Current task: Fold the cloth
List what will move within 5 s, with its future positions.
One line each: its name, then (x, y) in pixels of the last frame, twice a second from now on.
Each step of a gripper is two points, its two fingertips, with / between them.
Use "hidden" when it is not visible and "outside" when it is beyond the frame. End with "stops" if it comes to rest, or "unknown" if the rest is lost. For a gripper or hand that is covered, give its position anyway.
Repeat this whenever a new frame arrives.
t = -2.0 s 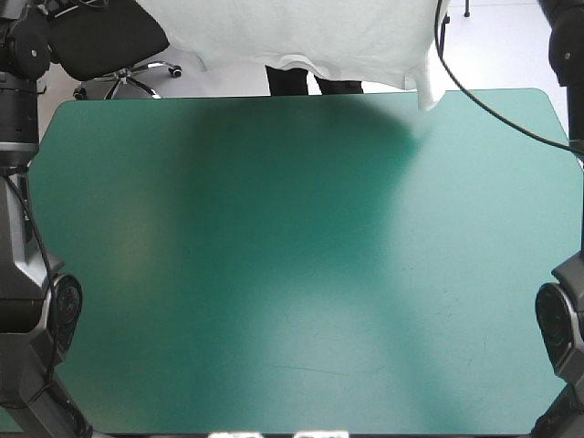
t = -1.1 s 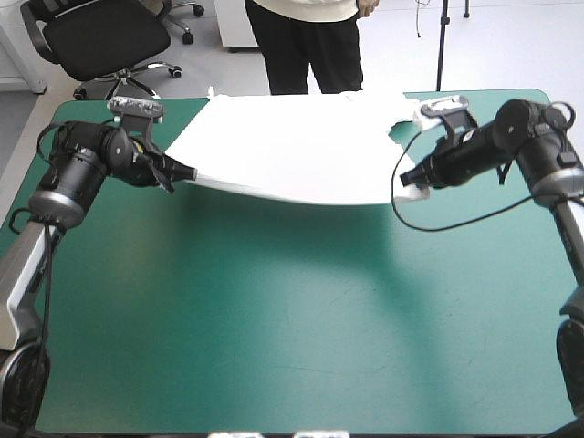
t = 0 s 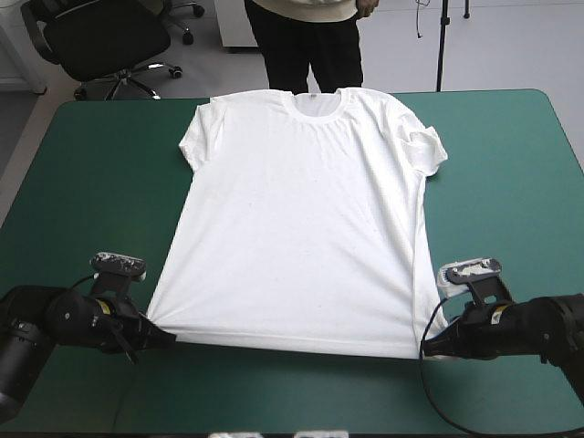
white t-shirt: (304, 226) (304, 236) (304, 242) stops
left gripper: (158, 328)/(155, 328) (160, 352)/(157, 351) (168, 357)/(151, 348) (180, 291)/(159, 286) (190, 233)/(167, 229) (194, 205)/(174, 198) (197, 205)/(186, 202) (194, 205)/(192, 204) stops
right gripper: (438, 341)/(441, 341) (438, 356)/(441, 356) (431, 358)/(454, 353) (431, 326)/(456, 323) (430, 302)/(457, 300) (427, 297)/(454, 295) (427, 288)/(453, 286) (414, 245)/(438, 245) (403, 210)/(426, 210) (408, 211)/(427, 210) (417, 213)/(425, 212)

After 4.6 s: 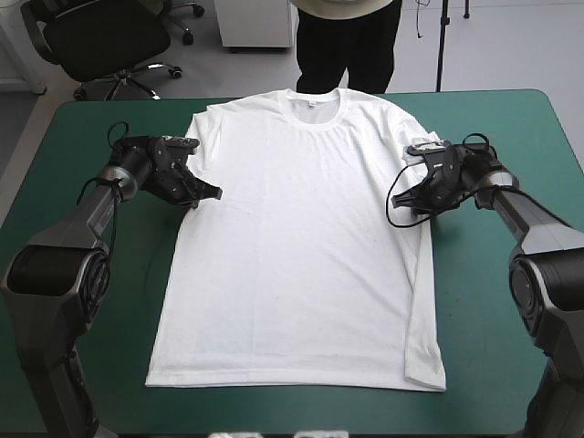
white t-shirt: (302, 244) (302, 244) (300, 226) (300, 202) (301, 174) (302, 156) (302, 181) (303, 205) (303, 226) (302, 235) (301, 243)
left gripper: (195, 206)/(193, 205) (195, 206)/(193, 205) (162, 164)/(160, 164) (148, 133)/(145, 133) (147, 110)/(144, 110) (147, 102)/(144, 102) (152, 159)/(149, 159) (157, 215)/(155, 215) (162, 260)/(158, 260) (164, 257)/(154, 257) (167, 254)/(150, 254)
right gripper: (409, 213)/(428, 212) (420, 213)/(423, 213) (443, 175)/(446, 175) (453, 147)/(456, 147) (453, 125)/(456, 125) (452, 118)/(455, 118) (445, 178)/(448, 178) (438, 238)/(441, 238) (433, 283)/(438, 283) (436, 273)/(450, 273) (439, 263)/(461, 263)

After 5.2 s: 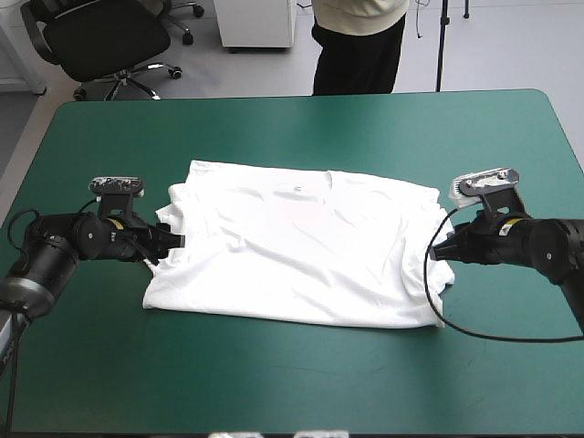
left gripper: (168, 253)/(149, 253) (171, 250)/(151, 250) (172, 249)/(152, 249) (172, 250)/(151, 250) (164, 242)/(145, 244) (150, 229)/(133, 234) (150, 228)/(137, 232) (153, 231)/(146, 232) (173, 241)/(170, 241) (219, 264)/(209, 261) (220, 269)/(189, 261)
right gripper: (440, 258)/(466, 258) (439, 248)/(460, 247) (444, 243)/(454, 243) (435, 235)/(437, 235) (410, 234)/(418, 233) (384, 242)/(401, 241) (380, 240)/(400, 238) (384, 236)/(404, 233) (385, 235)/(406, 230) (383, 239)/(404, 234) (395, 256)/(417, 251)

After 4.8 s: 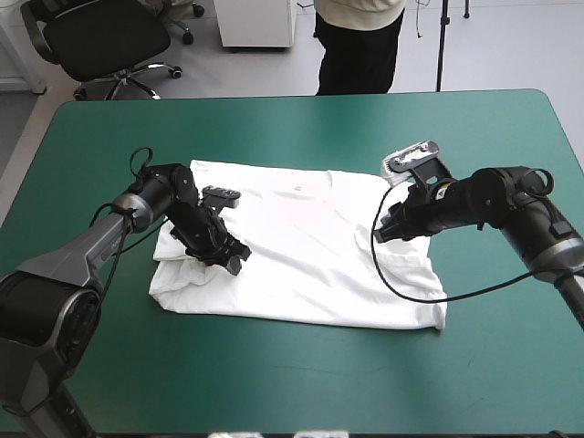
white t-shirt: (297, 246) (297, 246) (297, 246) (298, 246) (298, 246) (298, 246) (302, 252) (308, 250) (313, 238) (316, 223) (316, 221)
left gripper: (236, 273)/(203, 263) (194, 262)/(168, 258) (168, 308)/(146, 304) (176, 308)/(155, 307) (168, 306)/(164, 306) (167, 306)/(164, 306) (166, 308)/(163, 308) (165, 285)/(162, 285) (176, 238)/(173, 239) (200, 193)/(197, 194) (237, 199)/(232, 199)
right gripper: (383, 240)/(404, 235) (415, 282)/(437, 275) (431, 332)/(454, 326) (425, 326)/(450, 322) (426, 333)/(450, 330) (418, 328)/(440, 328) (426, 334)/(435, 334) (433, 325)/(436, 325) (438, 280)/(441, 280) (440, 215)/(444, 215) (453, 210)/(469, 212)

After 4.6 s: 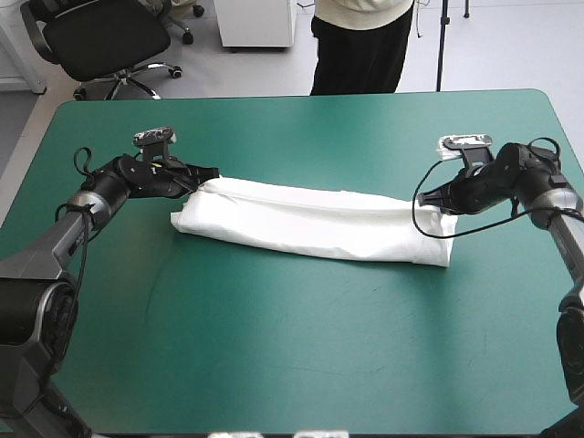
white t-shirt: (317, 222) (316, 221) (316, 221) (316, 221) (315, 221) (315, 221) (314, 221) (296, 218) (275, 215) (255, 212) (251, 213)
left gripper: (205, 188)/(198, 190) (248, 202)/(243, 202) (284, 218)/(281, 218) (294, 234)/(292, 233) (296, 234)/(293, 233) (296, 234)/(293, 233) (296, 234)/(293, 233) (261, 217)/(259, 216) (223, 199)/(220, 198) (184, 180)/(181, 179) (180, 178)/(177, 177)
right gripper: (437, 209)/(448, 210) (458, 210)/(476, 213) (470, 213)/(490, 219) (452, 220)/(466, 228) (439, 225)/(451, 232) (433, 230)/(440, 234) (427, 235)/(430, 236) (369, 226)/(372, 226) (304, 215)/(307, 215) (239, 205)/(241, 204) (232, 202)/(247, 200)

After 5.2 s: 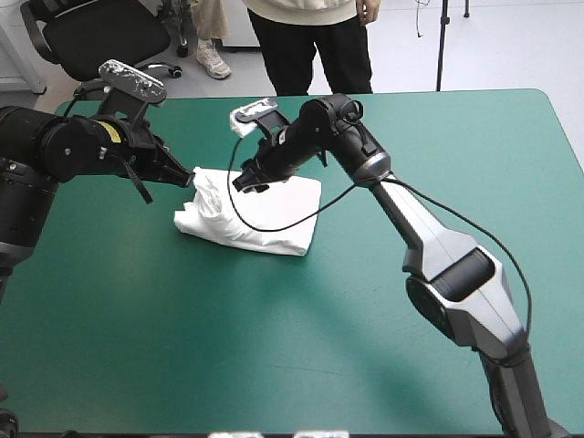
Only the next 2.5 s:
white t-shirt: (251, 213) (251, 213) (251, 213) (300, 215) (408, 225) (477, 239)
right gripper: (243, 193)/(262, 190) (315, 208)/(332, 212) (312, 215)/(320, 217) (358, 220)/(361, 221) (462, 228)/(468, 230) (517, 246)/(535, 252)

